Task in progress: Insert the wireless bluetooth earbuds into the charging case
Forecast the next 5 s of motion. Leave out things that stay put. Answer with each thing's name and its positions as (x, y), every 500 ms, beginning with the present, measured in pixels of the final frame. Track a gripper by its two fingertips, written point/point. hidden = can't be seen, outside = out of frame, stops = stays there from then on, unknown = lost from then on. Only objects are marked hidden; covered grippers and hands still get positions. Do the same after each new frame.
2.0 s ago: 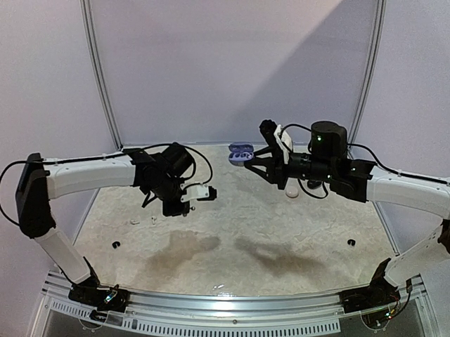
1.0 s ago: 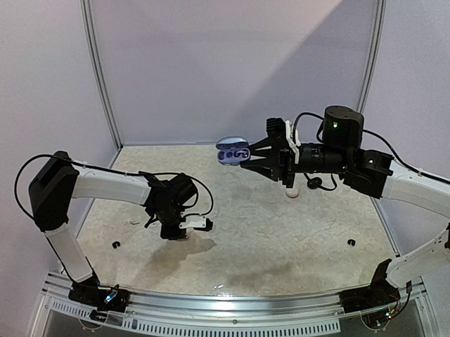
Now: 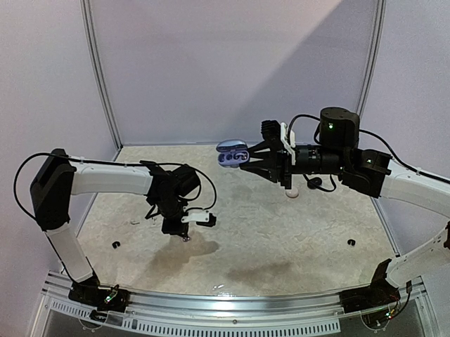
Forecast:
blue-purple charging case: (233, 154) (231, 154) (238, 168) (238, 167) (239, 168) (239, 169) (241, 169) (242, 169) (244, 168) (246, 169) (250, 172)
shiny purple earbud: (186, 239) (188, 237) (189, 226) (183, 238) (179, 249) (179, 258) (179, 260) (178, 262) (177, 263) (175, 266) (175, 268)
robot's left gripper: (185, 232)/(185, 237) (187, 231)/(187, 235) (187, 219)/(186, 224) (180, 231)/(178, 239) (183, 240)/(178, 248) (182, 250)/(176, 257) (181, 254)/(177, 259) (181, 258)/(177, 262) (183, 254)/(175, 264) (182, 256)/(173, 264) (182, 262)/(173, 268)
robot's right gripper: (241, 166)/(242, 155) (239, 167)/(240, 156) (244, 178)/(246, 170) (244, 177)/(247, 169) (244, 177)/(247, 169) (245, 178)/(248, 170) (246, 179)/(249, 171) (248, 179)/(251, 171) (249, 178)/(253, 170) (251, 179)/(254, 171) (254, 183)/(258, 176)

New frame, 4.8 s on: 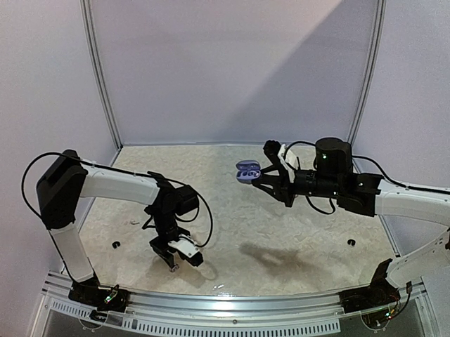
blue-purple charging case: (248, 172) (252, 173) (253, 170) (254, 168) (239, 152) (218, 131) (210, 126) (207, 122) stops
shiny purple earbud: (174, 268) (175, 268) (180, 253) (184, 219) (185, 159) (188, 124) (197, 117) (200, 117) stops
robot's left gripper: (183, 260)/(172, 268) (180, 264)/(175, 268) (180, 263)/(178, 265) (179, 219)/(179, 221) (179, 143)/(181, 144) (179, 123)/(182, 123) (190, 114)/(193, 115) (196, 116)/(198, 117) stops
robot's right gripper: (253, 182)/(257, 174) (257, 183)/(260, 175) (258, 181)/(262, 173) (258, 176)/(262, 169) (245, 171)/(250, 165) (215, 137)/(222, 132) (208, 135)/(215, 130) (208, 135)/(214, 130) (206, 131)/(213, 126) stops

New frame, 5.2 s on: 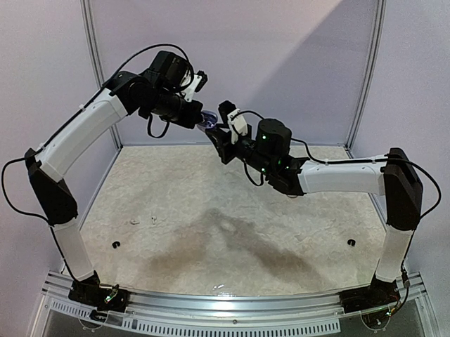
shiny purple earbud: (202, 120) (203, 121) (204, 123) (205, 123) (204, 123) (203, 125) (203, 126) (203, 126) (204, 128) stops
robot's left gripper: (197, 119)/(200, 120) (198, 120)/(200, 121) (197, 121)/(203, 123) (192, 119)/(201, 124) (199, 124)/(204, 128) (194, 121)/(196, 125) (193, 123)/(194, 123) (197, 121)/(197, 122) (199, 127)/(199, 128) (198, 129)/(199, 131) (185, 113)/(189, 118)
robot's right gripper: (206, 132)/(213, 127) (207, 131)/(213, 126) (208, 131)/(215, 127) (211, 131)/(218, 127) (215, 136)/(220, 130) (214, 135)/(218, 129) (214, 136)/(218, 129) stops

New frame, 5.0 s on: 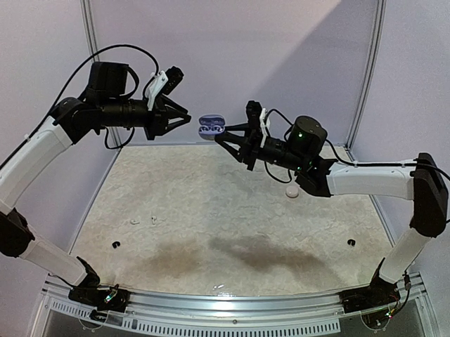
blue-purple charging case: (212, 128) (203, 133) (199, 135) (235, 134) (258, 190) (260, 194) stops
shiny purple earbud: (205, 130) (196, 135) hidden hidden hidden hidden hidden hidden hidden hidden hidden
round pink charging case: (292, 192) (292, 192) (292, 192) (292, 192) (292, 192) (292, 192) (292, 191) (292, 191) (292, 191) (293, 188) (275, 158)
robot's left gripper: (186, 113)/(189, 119) (197, 116)/(200, 122) (201, 118)/(202, 124) (175, 98)/(196, 121) (158, 113)/(183, 132) (157, 116)/(182, 134) (157, 116)/(182, 135) (158, 119)/(182, 138) (159, 120)/(183, 139) (159, 120)/(183, 139) (171, 124)/(193, 140)
robot's right gripper: (217, 137)/(221, 130) (211, 144)/(212, 135) (206, 141)/(208, 133) (235, 136)/(239, 134) (261, 189)/(265, 192) (259, 192)/(267, 200) (267, 178)/(290, 185) (283, 182)/(307, 180) (281, 191)/(300, 190) (284, 191)/(296, 190) (270, 143)/(283, 139)

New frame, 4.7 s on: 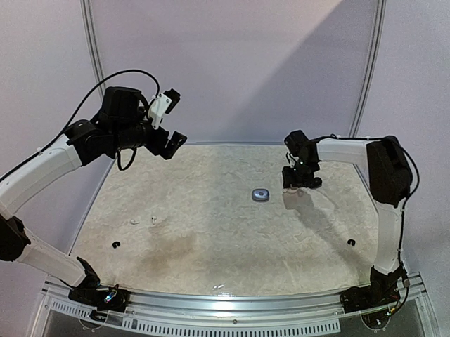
round pink charging case: (293, 186) (258, 133) (238, 121) (232, 121) (230, 124) (226, 137) (222, 146) (220, 147) (217, 148) (216, 149) (219, 137)
robot's left gripper: (161, 121)/(185, 140) (189, 106)/(205, 119) (220, 106)/(231, 115) (225, 116)/(230, 120) (225, 117)/(228, 120) (220, 133)/(221, 138) (218, 144)/(218, 149) (214, 139)/(215, 144) (213, 144)/(213, 151) (212, 145)/(212, 151) (211, 134)/(213, 158)
robot's right gripper: (285, 186)/(297, 185) (247, 125)/(260, 114) (226, 128)/(238, 112) (220, 125)/(232, 109) (217, 130)/(235, 105) (234, 149)/(246, 118) (231, 153)/(234, 136) (229, 156)/(233, 139) (226, 148)/(229, 135) (221, 148)/(221, 143) (220, 146)/(221, 141)

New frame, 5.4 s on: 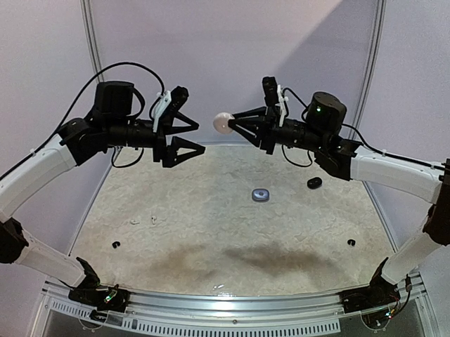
round pink charging case: (224, 123) (223, 117) (222, 110) (220, 109) (211, 130) (201, 150) (198, 154) (204, 141) (212, 115) (211, 118) (208, 130)
robot's left gripper: (198, 127)/(204, 150) (217, 97)/(220, 104) (221, 95)/(222, 98) (214, 115)/(216, 120) (195, 151)/(195, 159) (194, 154)/(194, 162) (193, 154)/(193, 162) (188, 140)/(192, 172) (201, 116)/(204, 126) (207, 109)/(207, 113) (206, 127)/(206, 132)
robot's right gripper: (230, 123)/(232, 119) (231, 97)/(233, 93) (231, 92)/(232, 88) (222, 119)/(229, 102) (222, 138)/(229, 115) (209, 162)/(212, 144) (201, 160)/(202, 154) (207, 147)/(209, 141) (218, 113)/(219, 109) (215, 114)/(215, 109) (211, 135)/(216, 119)

